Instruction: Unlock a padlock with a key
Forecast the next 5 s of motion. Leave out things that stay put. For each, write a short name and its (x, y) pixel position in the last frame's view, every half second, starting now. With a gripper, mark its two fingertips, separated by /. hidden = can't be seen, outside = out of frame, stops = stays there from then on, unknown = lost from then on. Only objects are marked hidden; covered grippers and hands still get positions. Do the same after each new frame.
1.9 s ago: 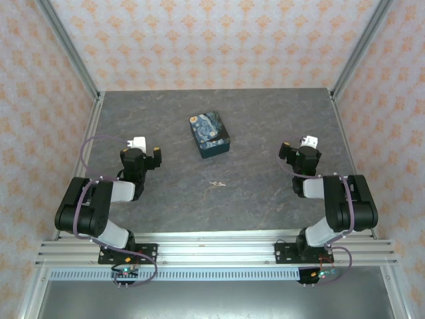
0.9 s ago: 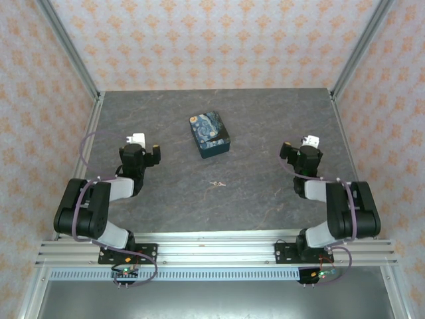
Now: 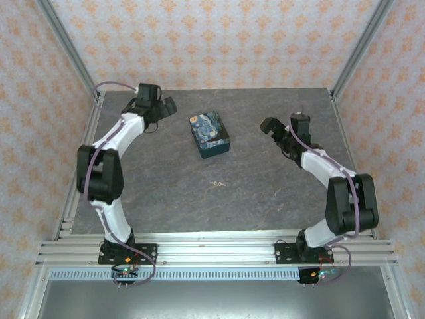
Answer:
blue Starry Night tin box with padlock: (210, 134) (210, 134) (207, 139) (204, 146) (203, 148) (206, 147) (210, 149) (214, 153) (217, 156) stops
robot's left gripper: (153, 113)/(174, 106) (190, 119)/(209, 112) (201, 120)/(219, 110) (199, 124)/(216, 113) (167, 131)/(186, 120) (175, 147)/(193, 137) (191, 142)/(210, 132) (196, 143)/(215, 134) (196, 138)/(214, 128) (172, 150)/(191, 140) (170, 161)/(188, 150)
robot's right gripper: (261, 125)/(277, 135) (240, 127)/(253, 137) (214, 135)/(223, 141) (212, 158)/(230, 162) (220, 131)/(238, 135) (212, 130)/(227, 135) (216, 142)/(229, 147) (218, 145)/(234, 152) (228, 140)/(246, 146) (219, 184)/(230, 180) (214, 184)/(223, 179)

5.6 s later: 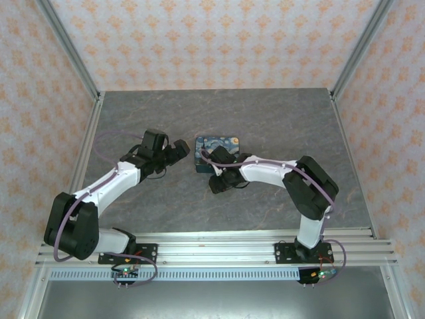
robot's left gripper: (171, 161)/(189, 150) (172, 161)/(190, 150) (172, 161)/(190, 150) (169, 163)/(187, 150) (166, 160)/(184, 146) (186, 163)/(200, 152) (206, 164)/(213, 154) (219, 165)/(224, 155) (224, 160)/(226, 155) stops
robot's right gripper: (212, 190)/(219, 185) (214, 188)/(222, 183) (213, 189)/(220, 184) (215, 188)/(218, 186) (214, 191)/(214, 191) (215, 179)/(215, 179) (220, 164)/(220, 164) stops

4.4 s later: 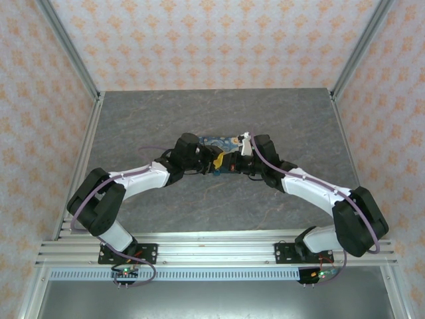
small silver keys on a ring: hidden hidden (222, 159) (216, 144) (212, 136) (211, 134) (211, 134) (210, 134) (209, 136) (211, 142) (214, 150)
robot's left gripper: (225, 161)/(227, 156) (227, 158)/(227, 158) (226, 158)/(226, 158) (219, 136)/(219, 136) (213, 132)/(213, 132) (212, 131)/(212, 131) (213, 130)/(213, 130) (213, 129)/(213, 129) (212, 130)/(212, 130) (205, 138)/(212, 130) (203, 130)/(213, 122)
robot's right gripper: (218, 162)/(218, 162) (218, 162)/(218, 162) (221, 165)/(228, 166) (227, 152)/(232, 154) (222, 141)/(224, 143) (212, 140)/(213, 143) (210, 139)/(211, 141) (207, 137)/(208, 139) (208, 138)/(208, 138) (210, 144)/(210, 144) (217, 149)/(217, 149)

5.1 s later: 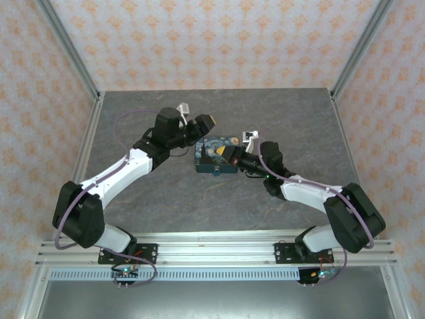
small silver keys on a ring: (215, 152) (215, 152) (214, 151) (214, 151) (214, 149) (212, 145) (211, 141) (211, 141) (214, 148) (216, 152) (218, 153)
robot's left gripper: (206, 132)/(217, 124) (214, 147)/(222, 142) (217, 149)/(221, 145) (220, 145)/(220, 145) (218, 145)/(218, 145) (212, 141)/(212, 141) (212, 138)/(212, 138) (213, 138)/(213, 138) (213, 140)/(214, 140) (207, 140)/(216, 131) (214, 151)/(221, 144)
robot's right gripper: (216, 152)/(216, 152) (216, 157)/(216, 157) (215, 152)/(215, 152) (215, 152)/(215, 152) (222, 149)/(225, 152) (224, 142)/(227, 146) (214, 139)/(217, 143) (209, 144)/(210, 145) (210, 147)/(210, 147) (223, 155)/(223, 155) (220, 159)/(220, 159)

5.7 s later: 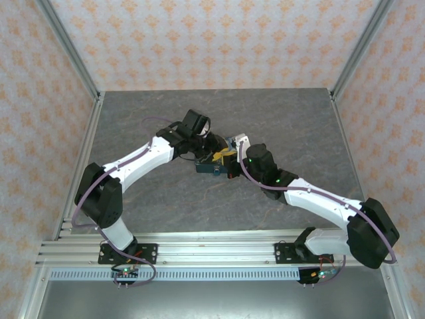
small silver keys on a ring: (220, 154) (220, 154) (220, 148) (217, 142) (214, 137) (213, 134) (216, 138) (218, 138) (219, 140) (222, 150) (222, 148)
robot's left gripper: (224, 156)/(229, 151) (227, 155)/(228, 155) (226, 151)/(226, 151) (214, 132)/(214, 132) (205, 129)/(205, 129) (214, 125)/(214, 125) (218, 132)/(218, 132) (220, 133)/(220, 133) (220, 136)/(223, 134) (215, 138)/(227, 129) (218, 148)/(227, 141)
robot's right gripper: (221, 157)/(221, 157) (221, 156)/(221, 156) (225, 153)/(236, 147) (229, 142)/(234, 146) (222, 131)/(222, 138) (218, 143)/(223, 143) (216, 146)/(221, 144) (215, 143)/(218, 143) (218, 143)/(218, 143) (222, 150)/(222, 150) (223, 151)/(223, 151)

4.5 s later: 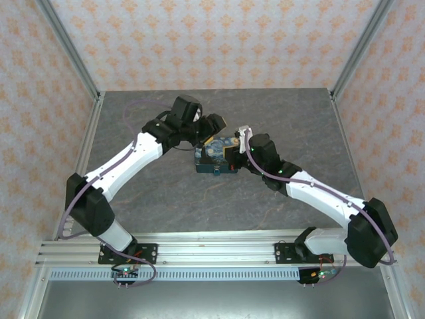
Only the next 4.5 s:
small silver keys on a ring: (222, 150) (222, 148) (223, 147) (223, 146) (219, 144) (210, 138) (206, 131) (206, 127) stops
robot's left gripper: (215, 139)/(227, 129) (218, 148)/(227, 141) (221, 147)/(226, 143) (225, 144)/(225, 144) (221, 141)/(221, 141) (206, 132)/(206, 132) (204, 120)/(204, 120) (205, 115)/(205, 115) stops
robot's right gripper: (222, 150)/(222, 150) (223, 151)/(223, 151) (221, 149)/(221, 149) (221, 149)/(221, 149) (229, 152)/(240, 147) (231, 141)/(236, 146) (220, 125)/(219, 134) (210, 122)/(207, 132) (206, 122)/(205, 128) (206, 121)/(204, 125)

